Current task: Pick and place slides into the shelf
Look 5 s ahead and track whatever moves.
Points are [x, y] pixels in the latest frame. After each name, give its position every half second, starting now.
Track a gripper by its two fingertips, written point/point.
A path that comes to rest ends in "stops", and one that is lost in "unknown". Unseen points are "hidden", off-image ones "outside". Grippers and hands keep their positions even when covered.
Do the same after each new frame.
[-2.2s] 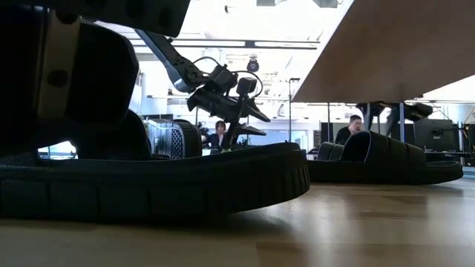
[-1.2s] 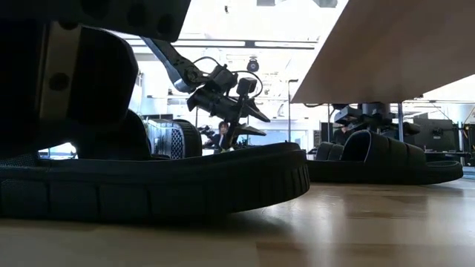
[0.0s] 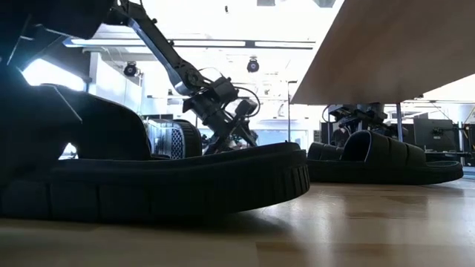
wooden shelf with black metal legs: [405, 93] [404, 93] [404, 93] [402, 93] [398, 94] [393, 94] [389, 95] stops

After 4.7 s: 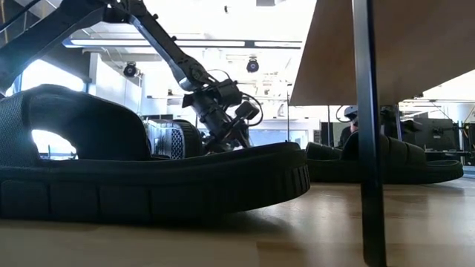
black slide sandal: [294, 156] [294, 156] [292, 156] [287, 156] [281, 156] [280, 156] [282, 155] [289, 144] [292, 119] [271, 77] [232, 72]
black robot gripper: [250, 151]/[233, 162] [251, 150]/[234, 162] [251, 150]/[235, 162] [248, 152]/[235, 162] [243, 156]/[235, 162] [242, 156]/[237, 162] [244, 152]/[240, 158] [248, 136]/[243, 142] [246, 108]/[243, 115] [225, 70]/[221, 77] [186, 58]/[182, 64]

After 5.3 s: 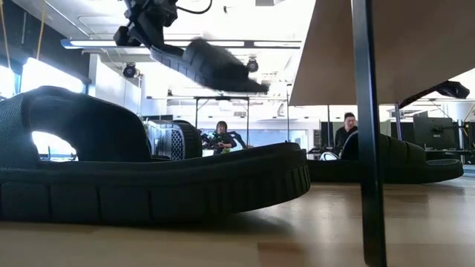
black slide sandal: [209, 68] [220, 93] [270, 108] [306, 128] [342, 147] [372, 163] [374, 163] [378, 162] [382, 160] stops
black robot gripper: [163, 50]/[158, 56] [169, 65]/[163, 71] [200, 84]/[192, 89] [224, 104]/[215, 111] [247, 125]/[238, 132] [266, 141]/[256, 150] [268, 140]/[259, 149] [269, 139]/[260, 149] [271, 137]/[261, 149] [274, 136]/[263, 148] [277, 135]/[262, 147]

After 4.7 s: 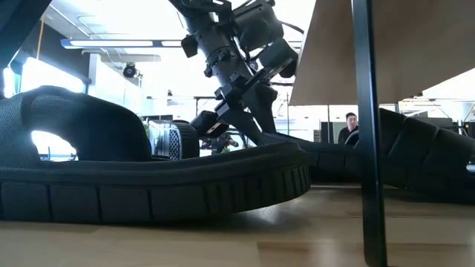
black slide sandal: [386, 160] [386, 160] [388, 158] [391, 155] [385, 155] [382, 156] [370, 161] [361, 164] [353, 167] stops
wooden shelf with black metal legs: [389, 95] [389, 95] [381, 96] [374, 96] [370, 96] [370, 96] [369, 96] [368, 96] [366, 96] [361, 96] [358, 96]
black robot gripper: [275, 136]/[263, 148] [278, 135]/[261, 147] [275, 131]/[260, 145] [272, 126]/[259, 143] [260, 128]/[248, 147] [253, 133]/[244, 150] [250, 140]/[242, 154] [231, 150]/[228, 160] [207, 162]/[212, 167] [217, 165]/[215, 170] [227, 166]/[220, 171]

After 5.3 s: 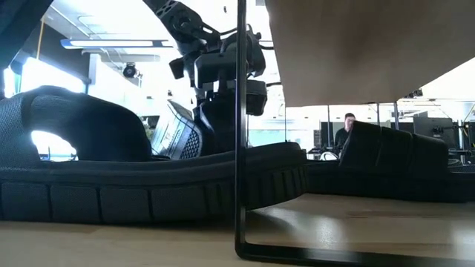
black slide sandal: [357, 168] [357, 168] [357, 168] [357, 168] [357, 168] [357, 168] [357, 168] [357, 168] [359, 167] [369, 166] [379, 166]
black slide sandal with patterned sole: [179, 139] [178, 144] [176, 146] [177, 147] [176, 145] [164, 142] [162, 143] [164, 147] stops
black robot gripper: [229, 166]/[222, 171] [229, 165]/[222, 169] [226, 158]/[219, 162] [224, 139]/[220, 144] [228, 125]/[227, 136] [206, 143]/[208, 148] [218, 155]/[212, 159] [221, 164]/[211, 167] [222, 165]/[213, 168] [236, 165]/[227, 169] [246, 162]/[237, 169]

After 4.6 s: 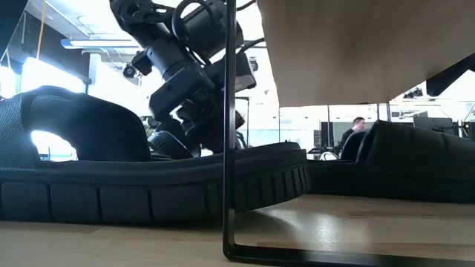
black slide sandal: [371, 166] [381, 165] stops
black robot gripper: [239, 165]/[230, 169] [248, 162]/[238, 168] [247, 162]/[237, 169] [246, 164]/[236, 170] [244, 165]/[234, 171] [244, 165]/[234, 171] [252, 160]/[241, 168] [254, 159]/[243, 166] [229, 164]/[220, 169] [213, 161]/[203, 167] [242, 158]/[224, 169]

